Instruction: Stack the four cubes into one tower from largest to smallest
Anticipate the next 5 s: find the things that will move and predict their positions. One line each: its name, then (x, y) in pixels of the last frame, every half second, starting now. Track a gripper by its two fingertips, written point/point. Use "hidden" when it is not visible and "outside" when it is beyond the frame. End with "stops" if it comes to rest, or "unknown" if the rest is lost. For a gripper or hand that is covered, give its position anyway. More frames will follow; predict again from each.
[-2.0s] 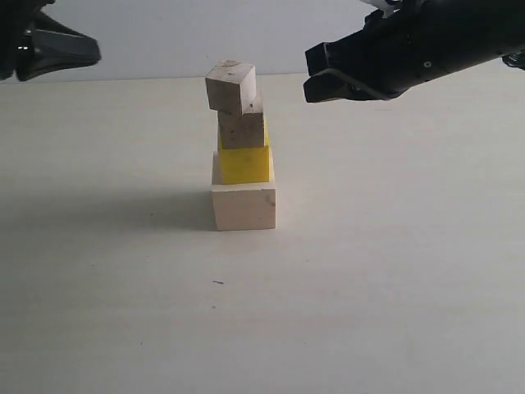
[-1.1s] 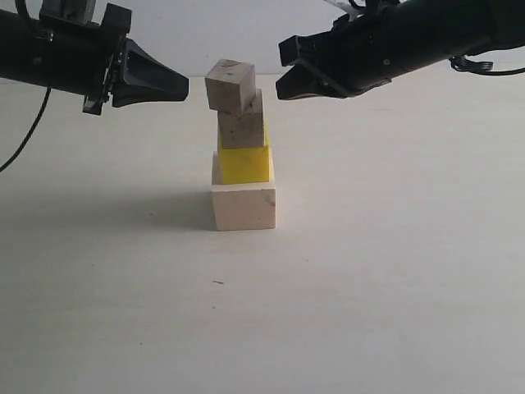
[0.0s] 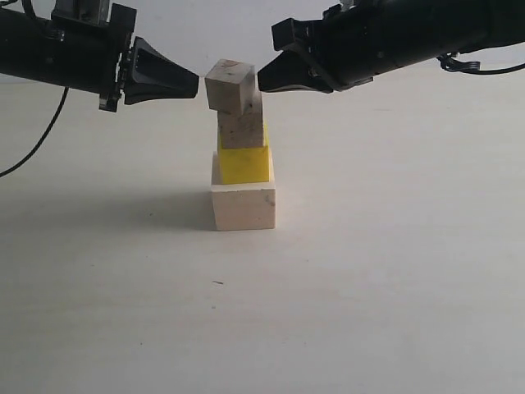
robot's left gripper: (199, 89)/(200, 89) (206, 91)/(206, 90) (210, 90)/(211, 90) (216, 92)/(216, 92) (216, 92)/(216, 92) (208, 89)/(209, 88) (164, 33)/(165, 33) outside stops
robot's right gripper: (258, 84)/(258, 84) (258, 84)/(258, 84) (258, 85)/(258, 85) (258, 86)/(258, 86) (255, 86)/(255, 86) (258, 81)/(258, 81) (308, 38)/(309, 38) outside outside stops

